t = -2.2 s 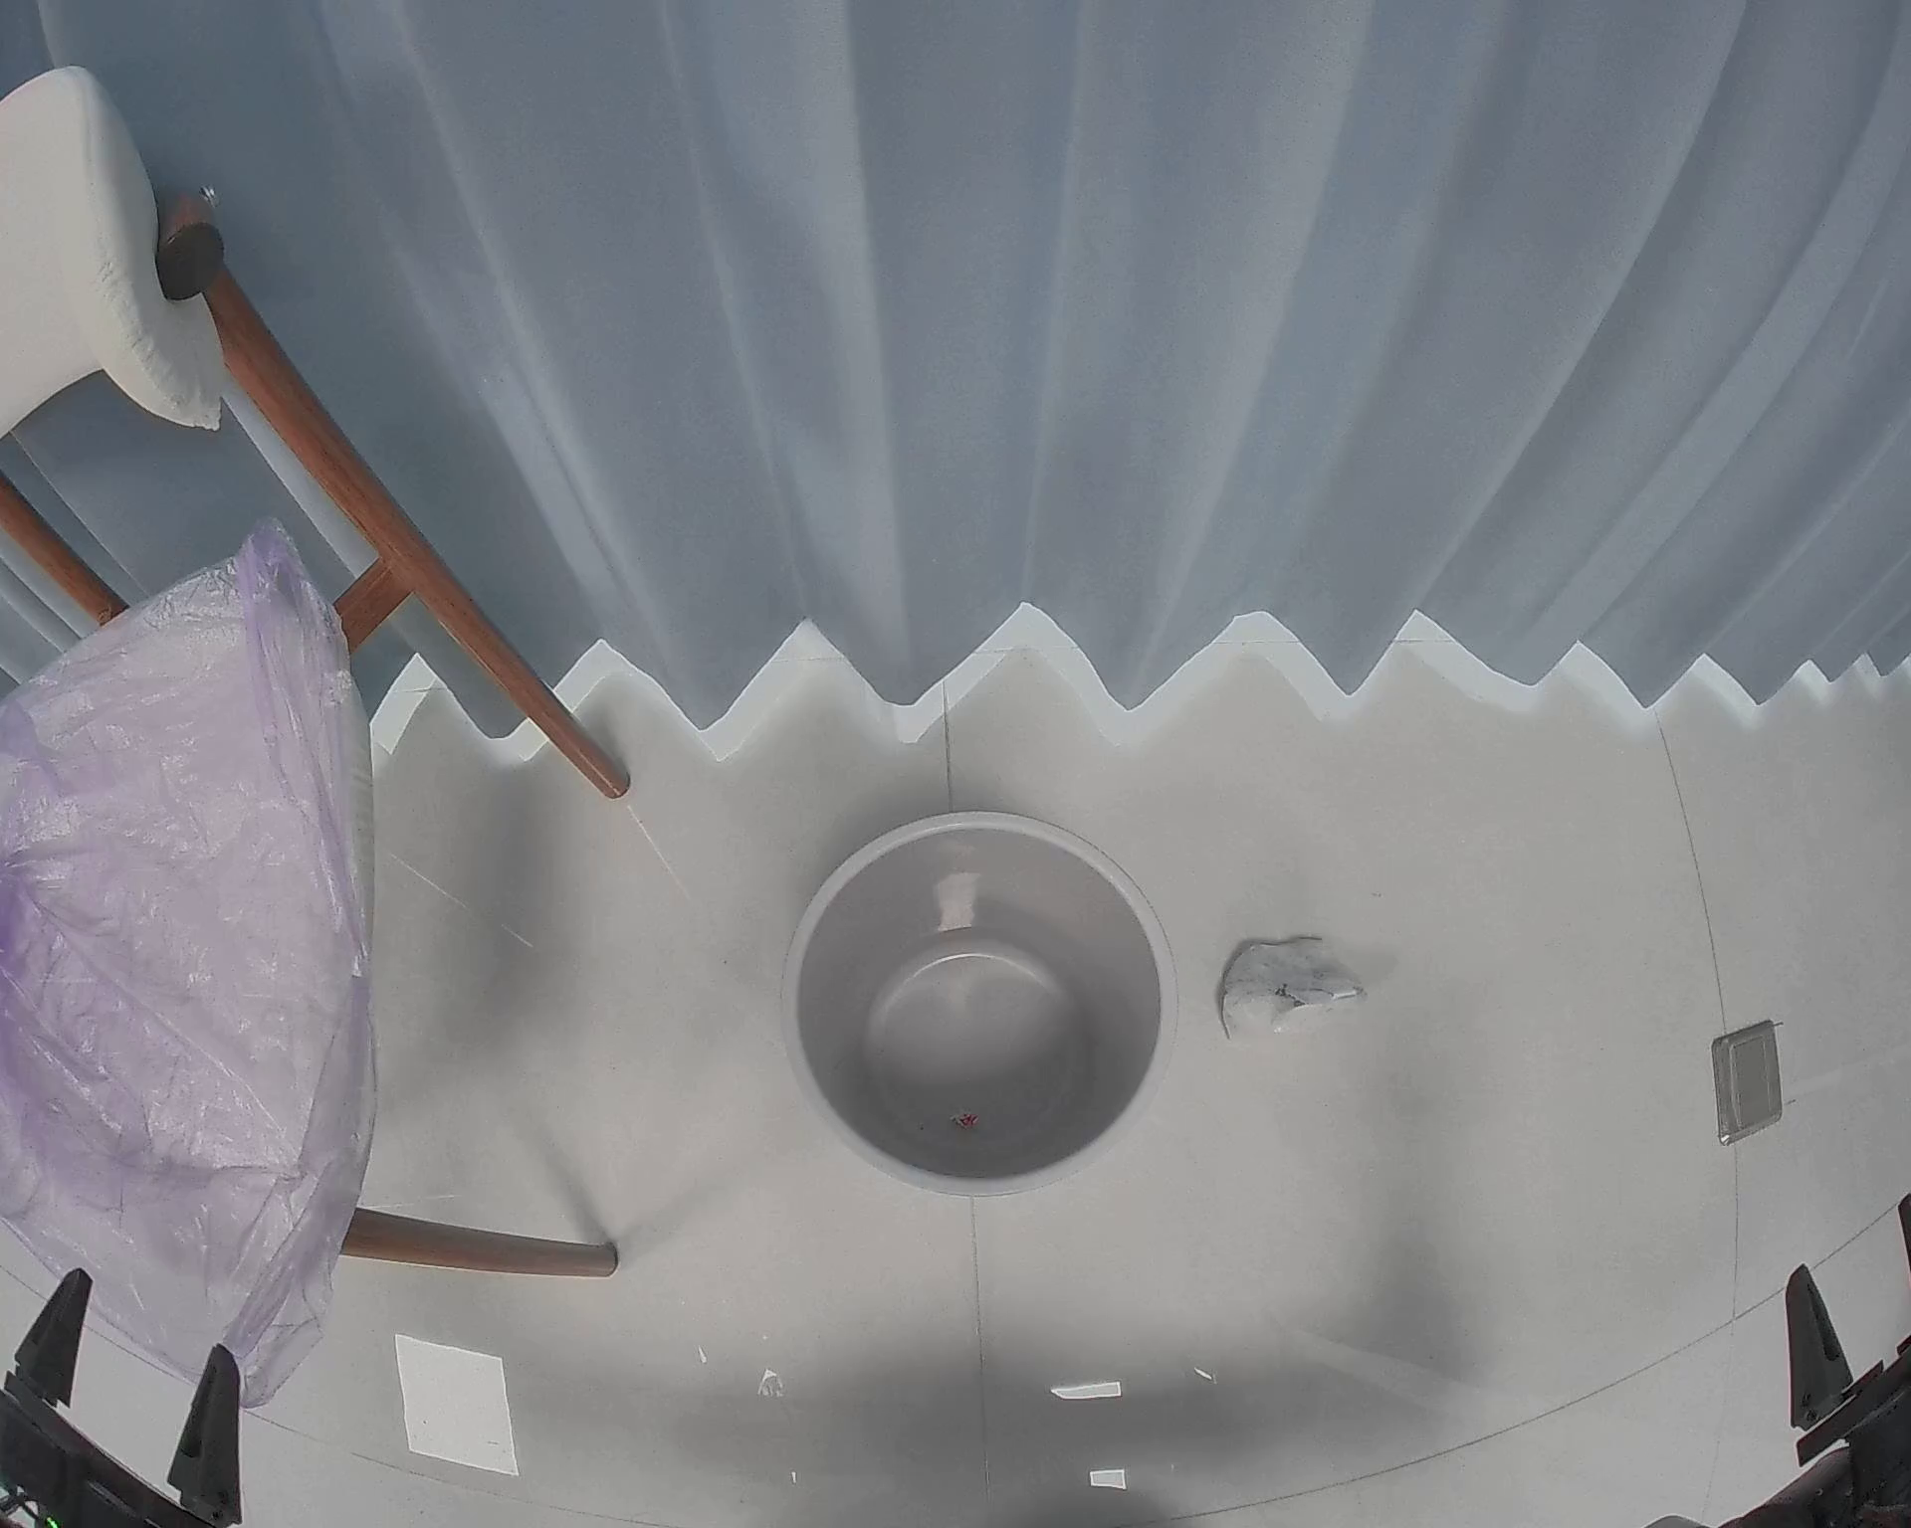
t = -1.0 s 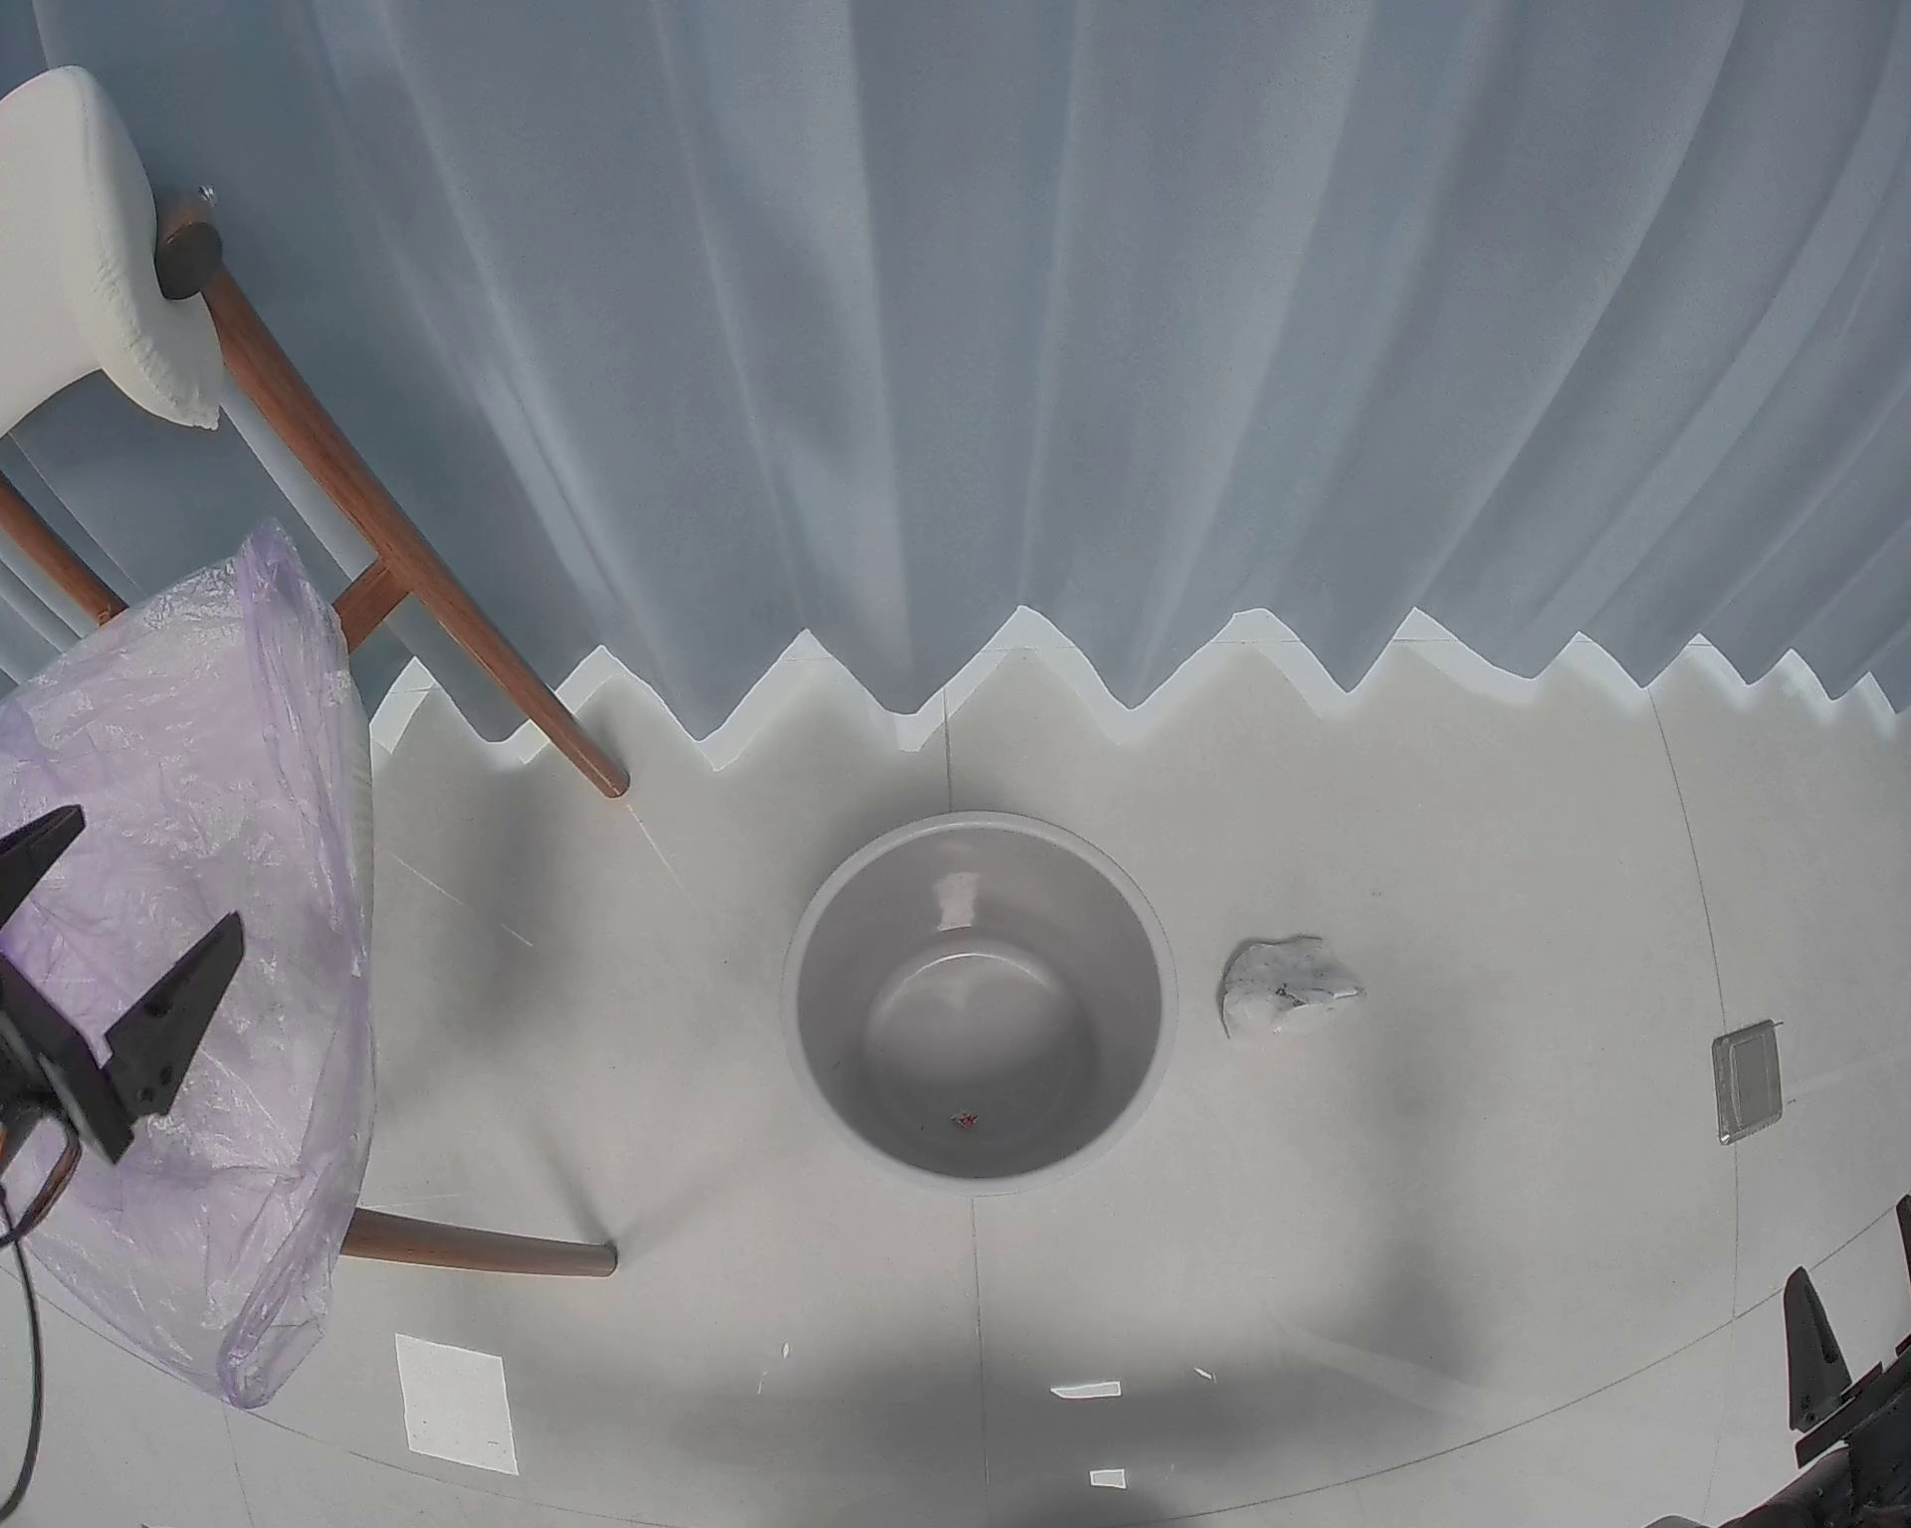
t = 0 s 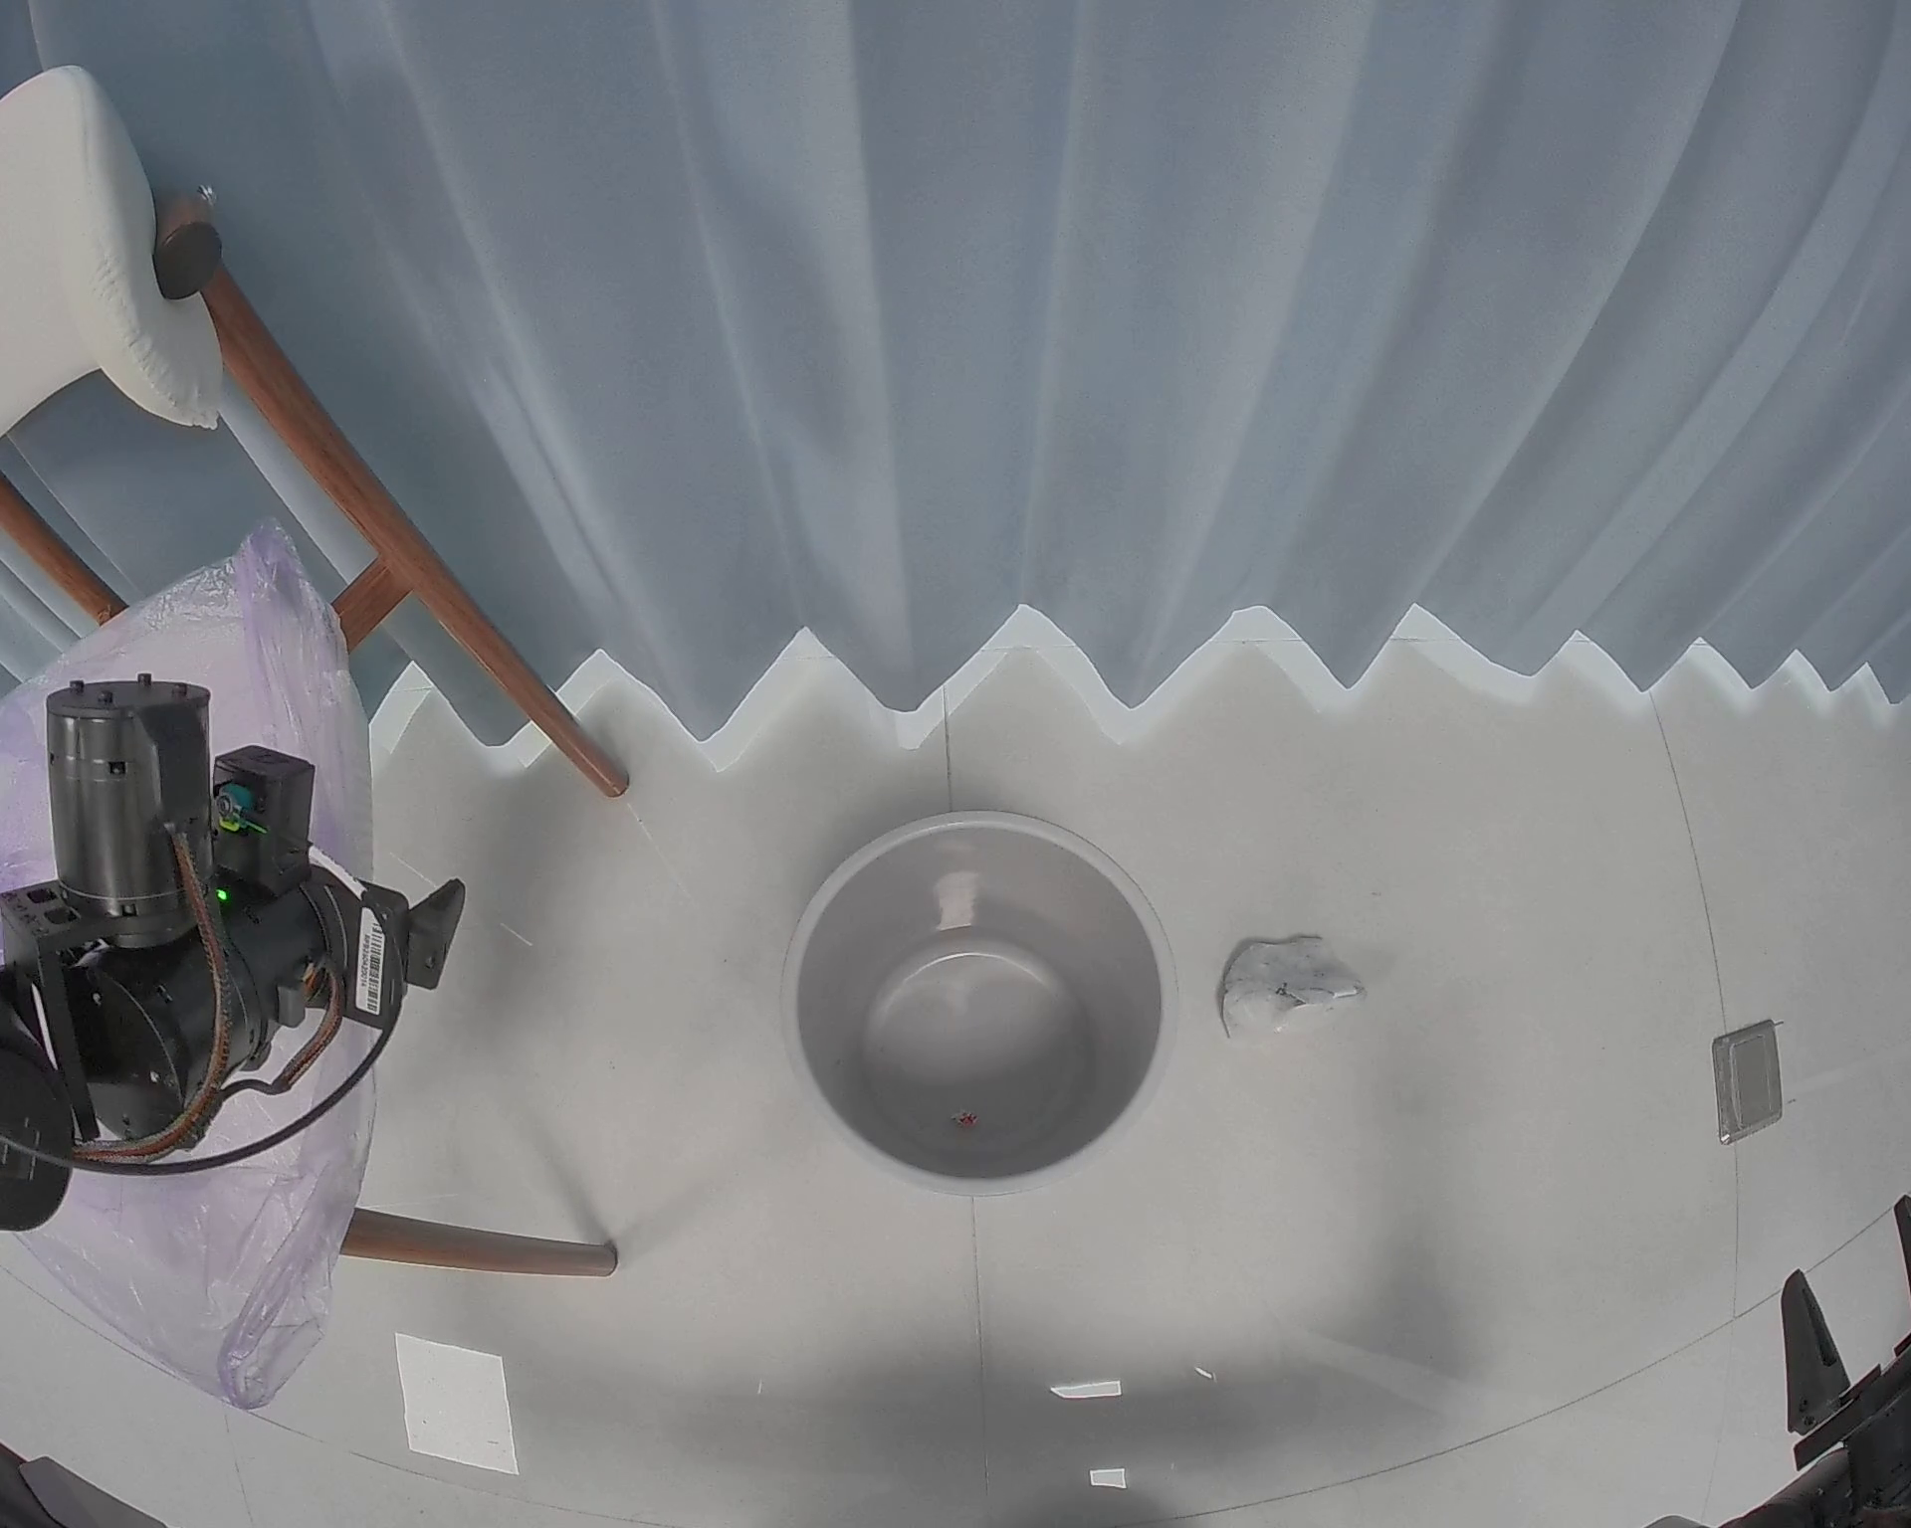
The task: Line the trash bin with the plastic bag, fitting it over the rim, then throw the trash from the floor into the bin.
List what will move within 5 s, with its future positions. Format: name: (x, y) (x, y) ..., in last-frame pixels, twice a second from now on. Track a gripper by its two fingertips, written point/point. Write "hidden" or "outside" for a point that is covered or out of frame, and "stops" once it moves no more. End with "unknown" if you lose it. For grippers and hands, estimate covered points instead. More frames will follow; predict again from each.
purple plastic bag: (173, 961) (194, 961) (214, 961) (275, 965) (394, 977) (603, 935) (858, 901) (1012, 953) (1002, 1018) (904, 1009) (871, 958)
robot's left gripper: (281, 840)/(451, 895) (298, 861)/(381, 886) (344, 834)/(355, 837) (388, 804)/(397, 806) (536, 831)/(544, 833) (749, 646)/(758, 643) (1114, 567)/(1128, 561) (1080, 742)/(1092, 740) (861, 954)/(870, 956) (722, 983)/(731, 985) (649, 1062)/(658, 1064)

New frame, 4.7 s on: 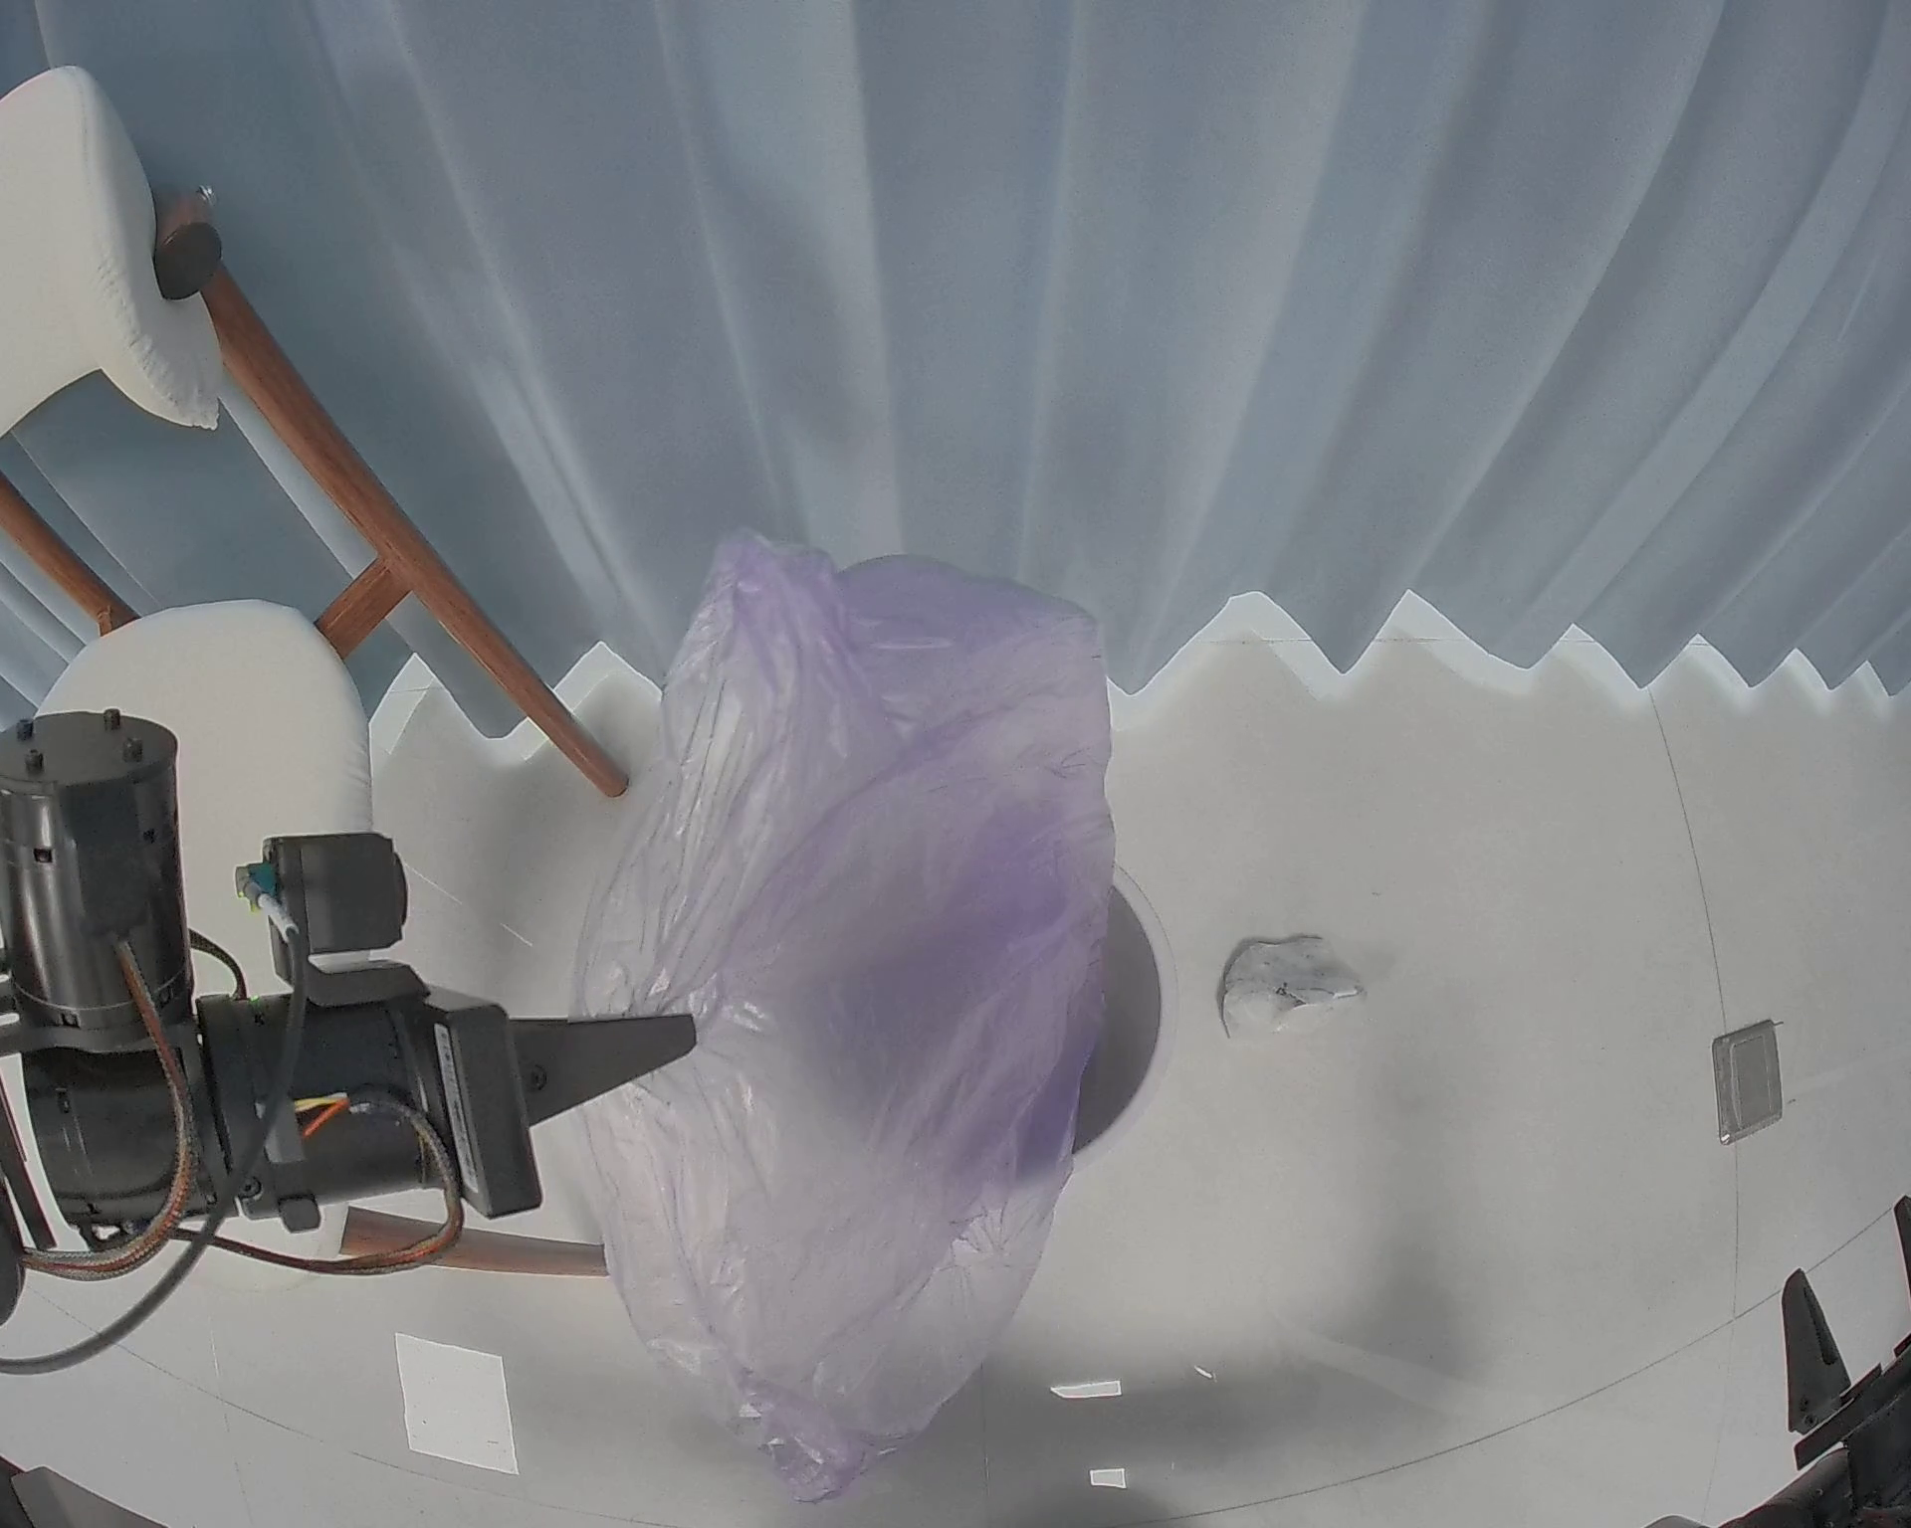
purple plastic bag: (857, 991) (880, 935) (900, 929) (916, 956) (897, 991) (868, 1029) (849, 1055) (866, 1030) (899, 1030) (961, 1021) (961, 1021)
robot's left gripper: (678, 1035)/(688, 1037) (666, 936)/(676, 935) (769, 857)/(780, 854) (762, 903)/(773, 901) (751, 948)/(762, 949) (733, 1013)/(744, 1016) (749, 912)/(760, 915) (806, 871)/(817, 873) (855, 812)/(866, 813) (968, 838)/(980, 836) (964, 840)/(976, 839)
robot's right gripper: (1797, 1280)/(1899, 1213) (1796, 1282)/(1900, 1212) (1902, 1110)/outside (1733, 783)/(1801, 796) (1332, 639)/(1339, 641) (1011, 659)/(1018, 659) (941, 944)/(948, 942) (1014, 801)/(1022, 800) (1191, 913)/(1198, 913) (1041, 1136)/(1204, 1058) (907, 1136)/(1097, 1045)

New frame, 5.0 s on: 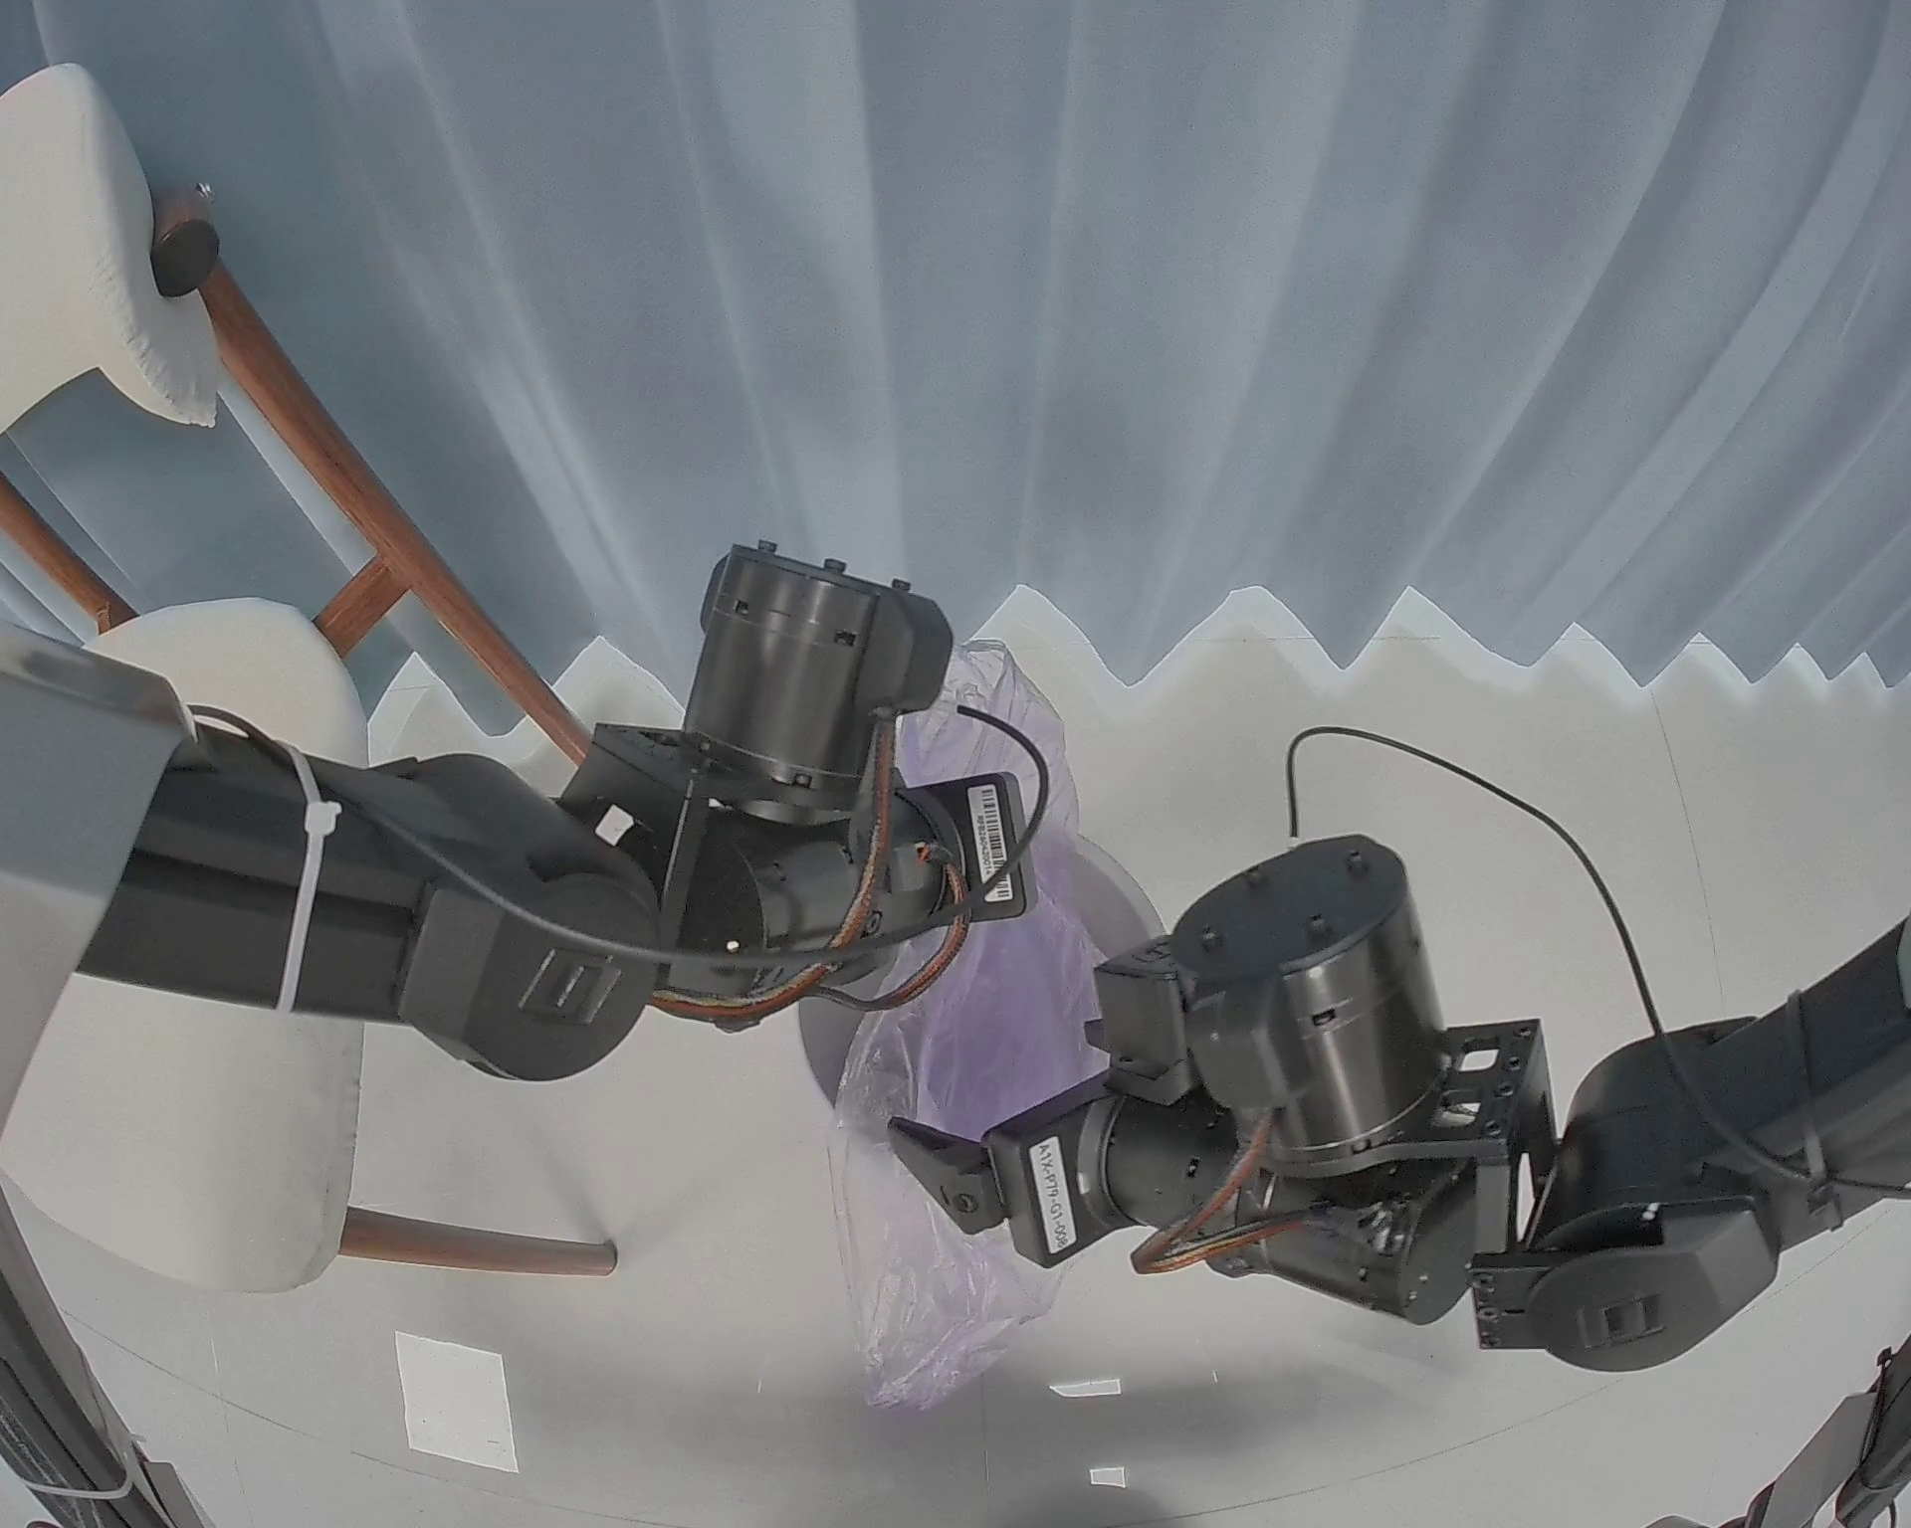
purple plastic bag: (961, 1021) (986, 1011) (1010, 1002) (1025, 1000) (1027, 1000) (1027, 996) (1027, 991) (1027, 986) stops
robot's left gripper: (964, 840)/(976, 839) (934, 825)/(945, 823) (904, 848)/(915, 846) (892, 866)/(904, 864) (896, 857)/(907, 856) (881, 872)/(893, 870) (853, 872)/(888, 868) (736, 956)/(930, 943) (754, 953)/(944, 940) (856, 1018)/(865, 1018) (816, 1039)/(825, 1039)
robot's right gripper: (907, 1136)/(1097, 1045) (1008, 1127)/(1182, 1039) (1120, 1058)/(1292, 970) (1185, 1039)/(1350, 952) (1146, 1017)/(1301, 935) (1160, 991)/(1172, 984) (1170, 941)/(1178, 937) (1182, 931)/(1190, 928) (1182, 922)/(1190, 919) (1176, 896)/(1185, 893) (1184, 861)/(1193, 859)

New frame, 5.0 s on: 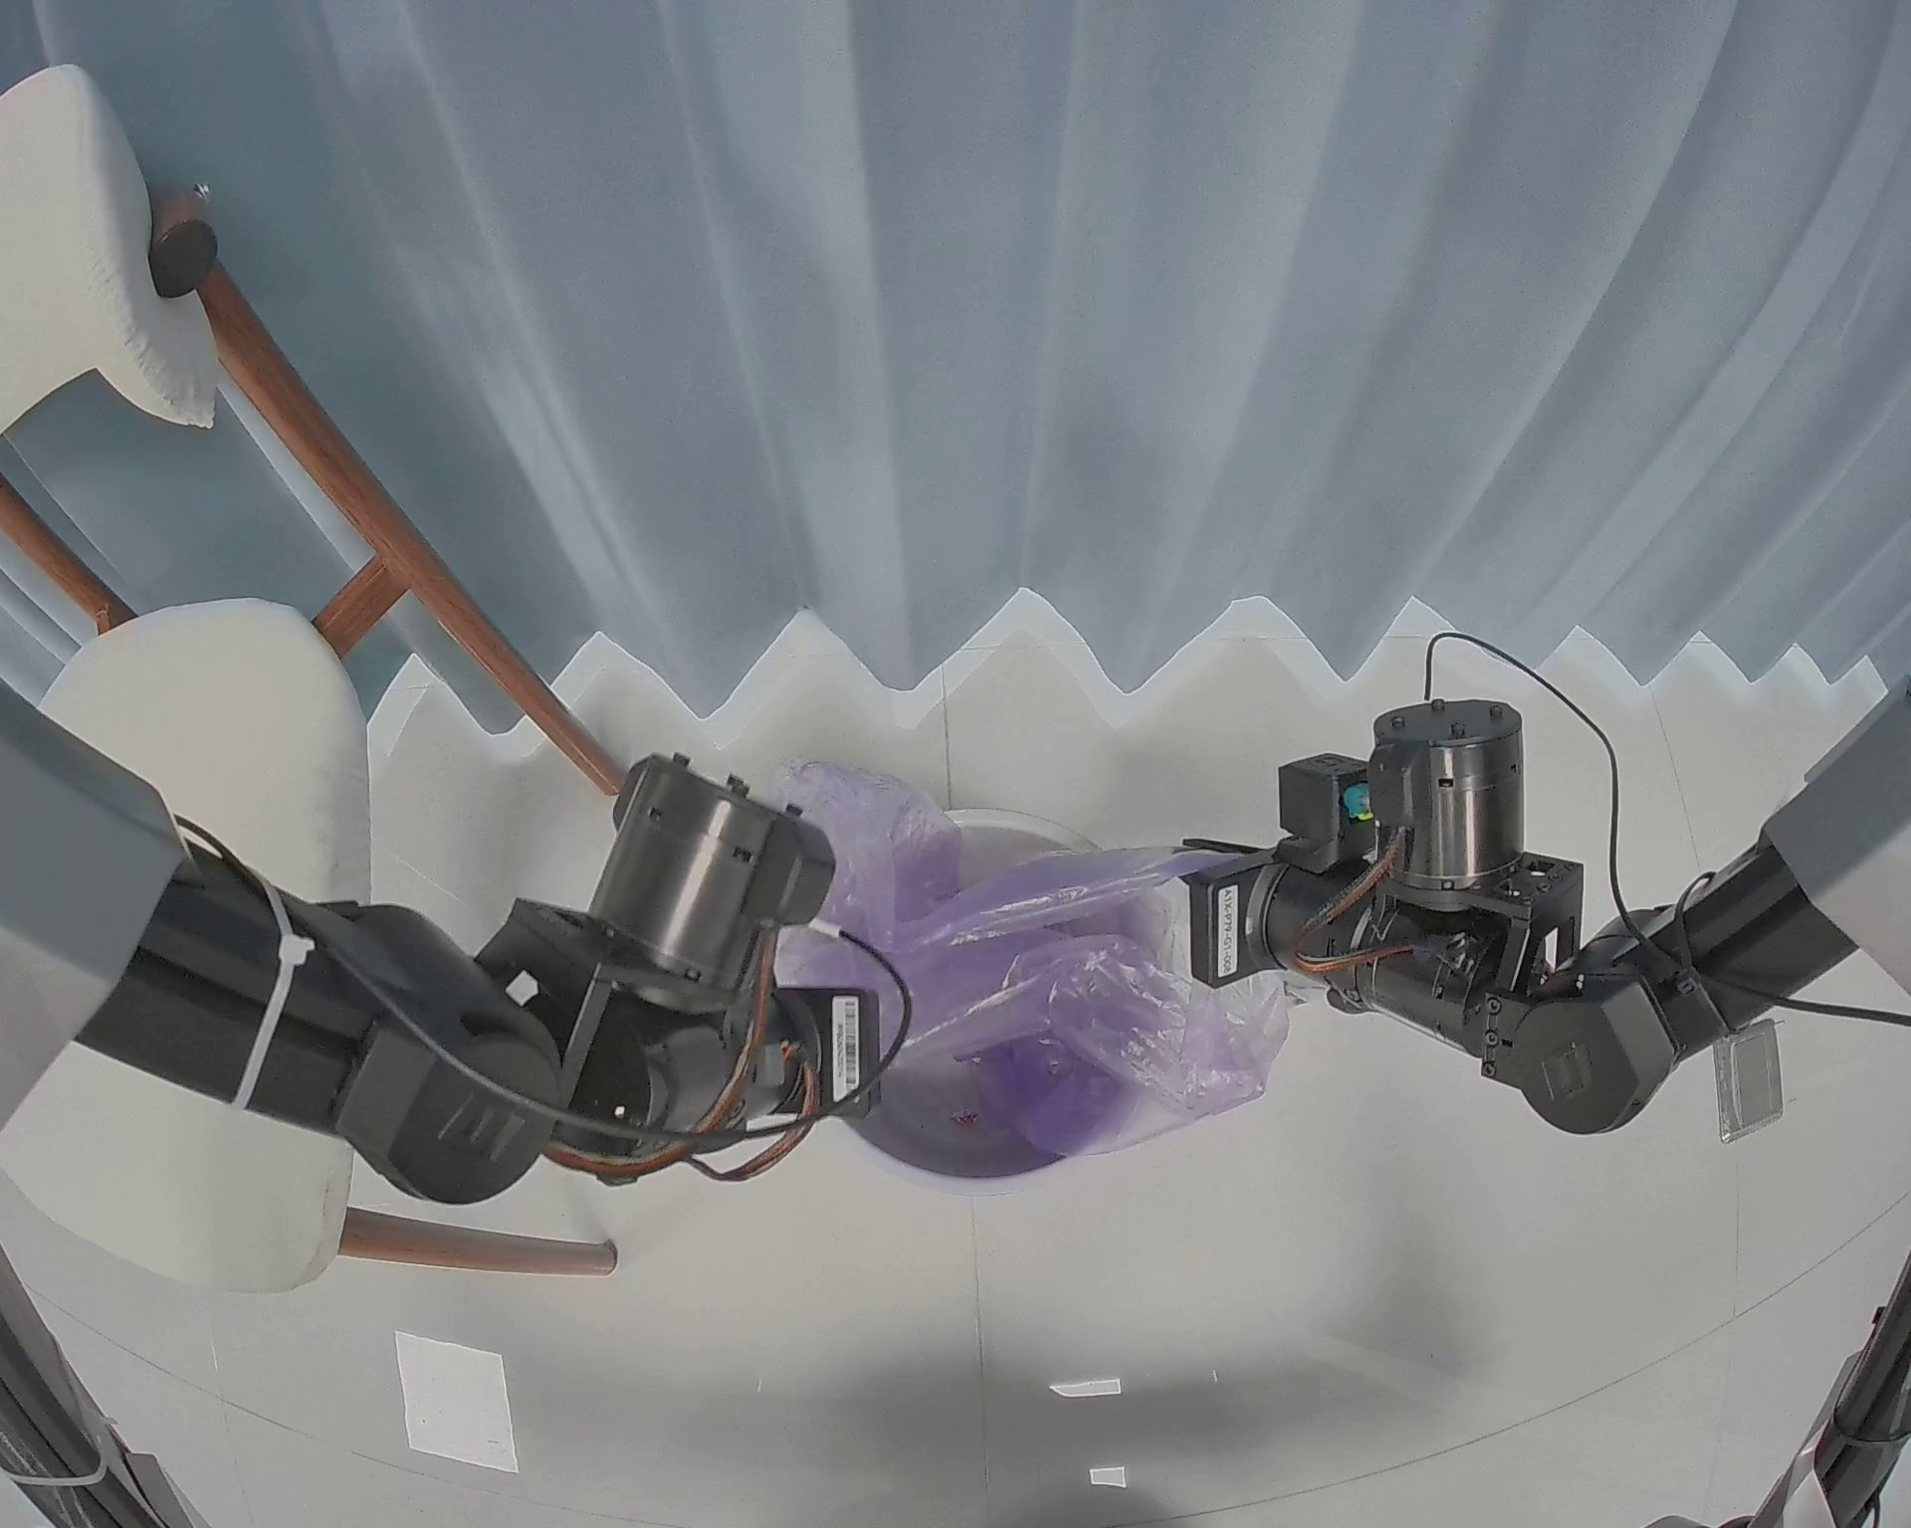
purple plastic bag: (1021, 976) (1023, 975) (1025, 974) (1027, 973) (1027, 973) (1032, 1002) (1038, 1035) (1043, 1041) (1059, 1046) stops
robot's left gripper: (816, 1039)/(825, 1039) (722, 1151)/(732, 1153) (781, 1157)/(791, 1159) (849, 1156)/(859, 1159) (848, 1159)/(858, 1162) (872, 1204)/(881, 1207) (867, 1223)/(877, 1227) (879, 1206)/(888, 1209) (940, 1226)/(950, 1230) (911, 1184)/(921, 1188) (914, 1165)/(924, 1168)
robot's right gripper: (1184, 861)/(1193, 859) (1185, 764)/(1192, 762) (1138, 807)/(1263, 779) (1145, 705)/(1273, 720) (1062, 901)/(1199, 910) (1039, 934)/(1172, 932) (1069, 1034)/(1193, 999) (1116, 1138)/(1235, 1077) (1149, 1042)/(1273, 1001) (1155, 1103)/(1275, 1041) (1119, 1102)/(1241, 1044)

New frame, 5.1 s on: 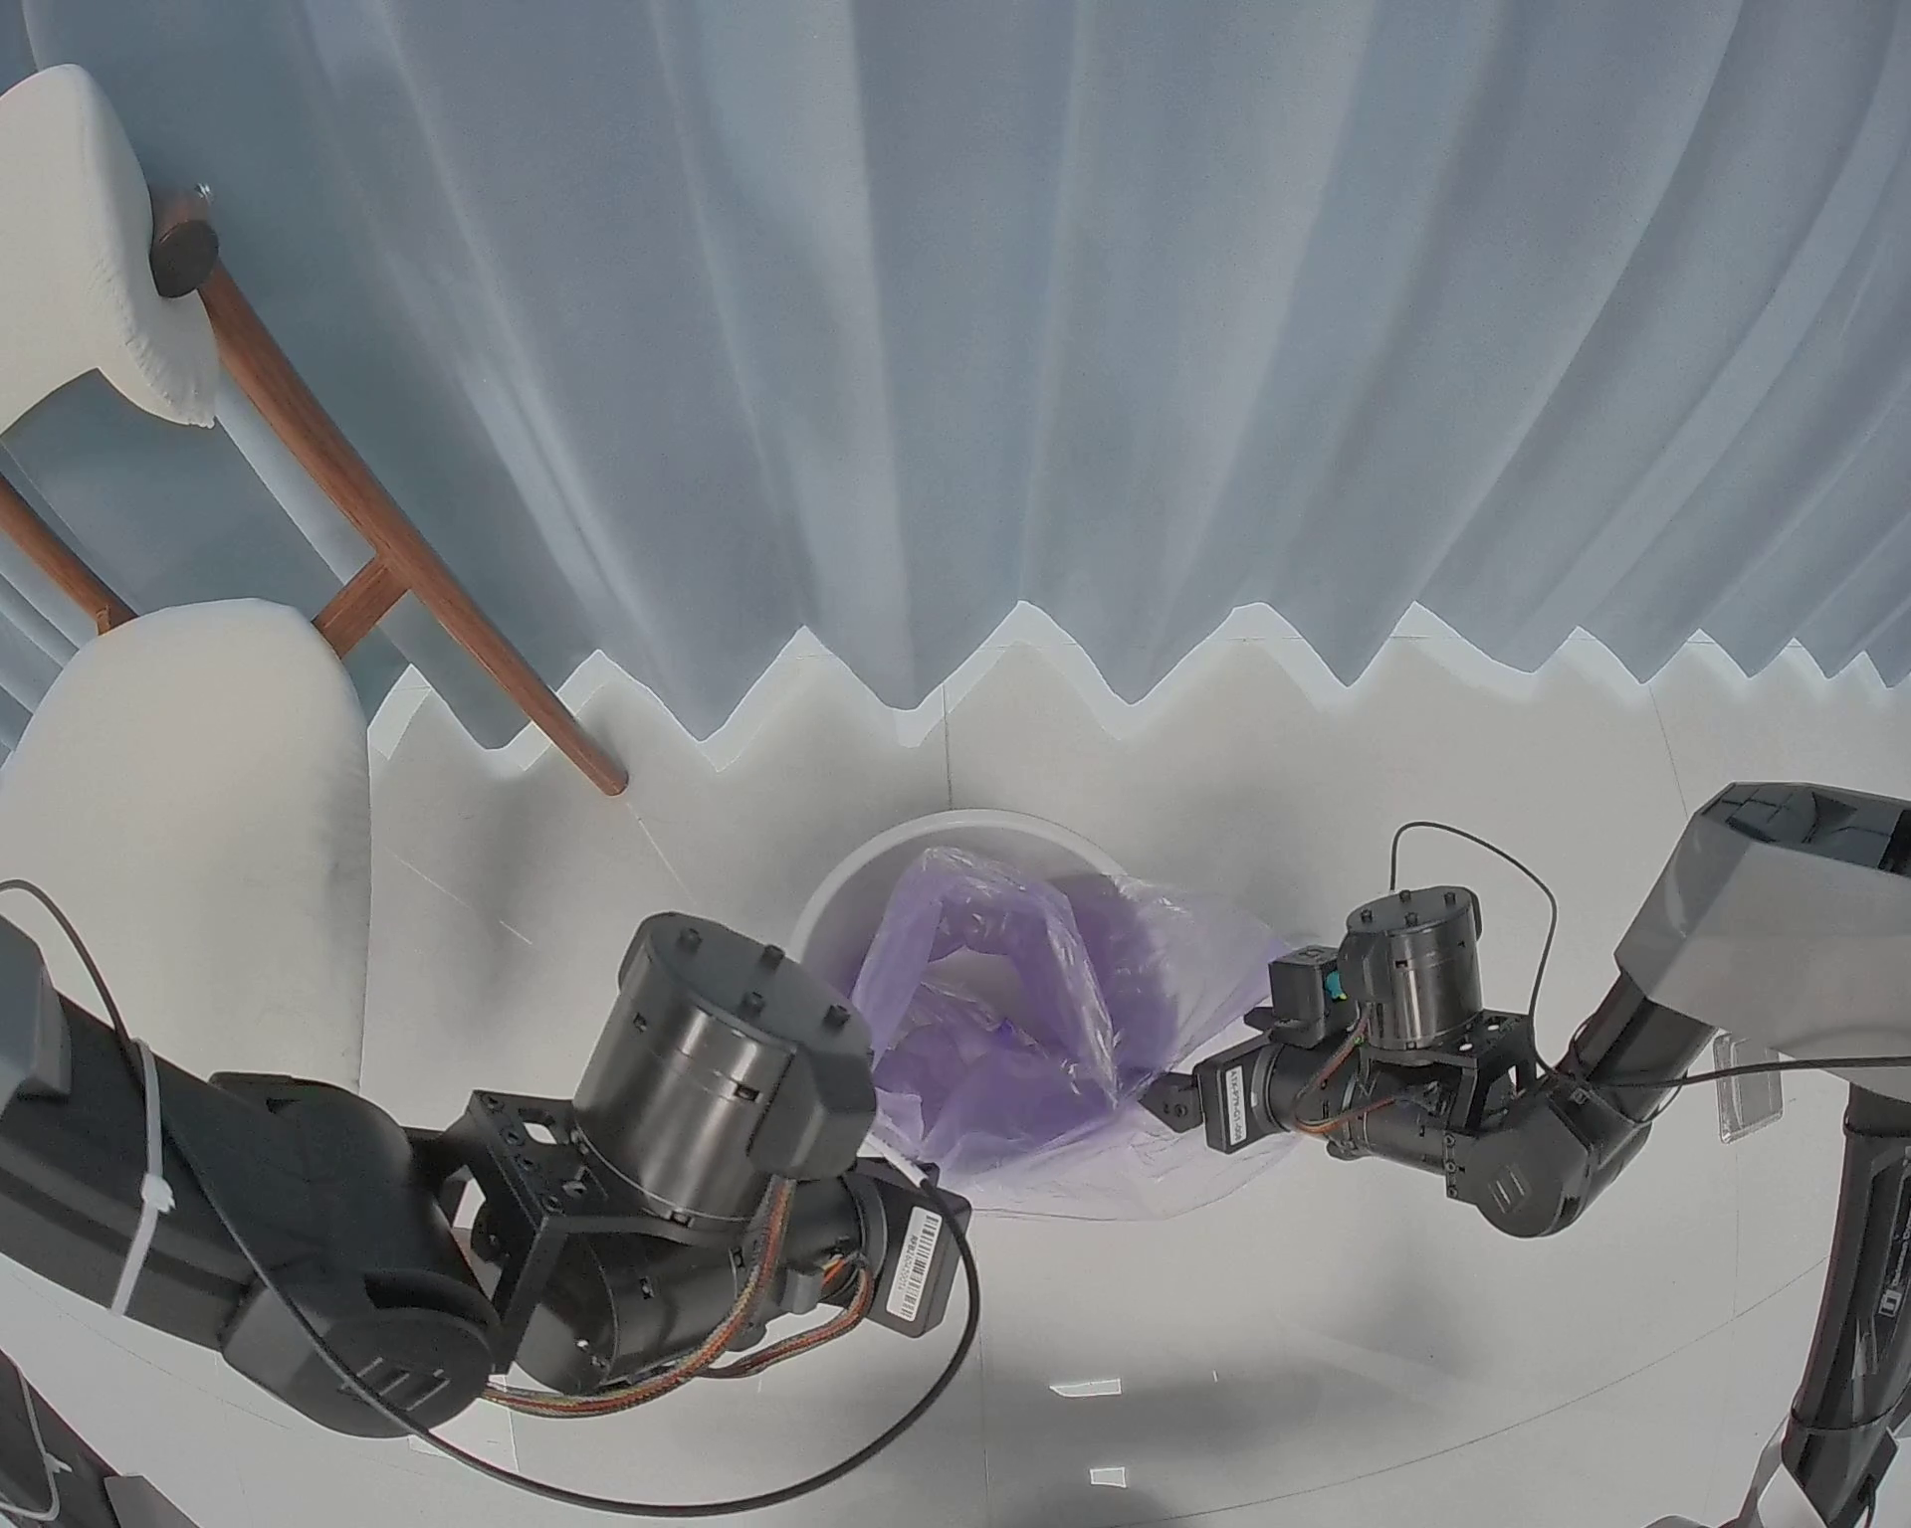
purple plastic bag: (1063, 1036) (1048, 1038) (1048, 1038) (1051, 1037) (1054, 1036) (1105, 1009) (1194, 1015) (1183, 979) (1177, 992) (1173, 1128) (1158, 1230)
gray round trash bin: (979, 1003) (979, 1003) (987, 1011) (997, 1021) (1007, 1031) (1078, 1006) (1108, 931) (1135, 850) (1135, 887) (1136, 1039) (1099, 1173)
robot's left gripper: (918, 1174)/(928, 1178) (920, 1221)/(931, 1226) (894, 1252)/(904, 1256) (947, 1217)/(957, 1221) (946, 1196)/(956, 1200) (976, 1140)/(986, 1144) (1118, 1357)/(1128, 1363) (1011, 1389)/(1020, 1395) (905, 1282)/(997, 1337) (766, 1262)/(943, 1415) (900, 1124)/(1089, 1281)
robot's right gripper: (1128, 1078)/(1249, 1026) (1133, 1006)/(1257, 973) (1123, 1013)/(1251, 980) (1093, 1006)/(1213, 975) (1142, 988)/(1160, 984) (1235, 936)/(1254, 932) (1294, 866)/(1313, 865) (1316, 792)/(1336, 795) (1320, 817)/(1340, 819) (1306, 969)/(1326, 967) (1265, 1061)/(1286, 1055)

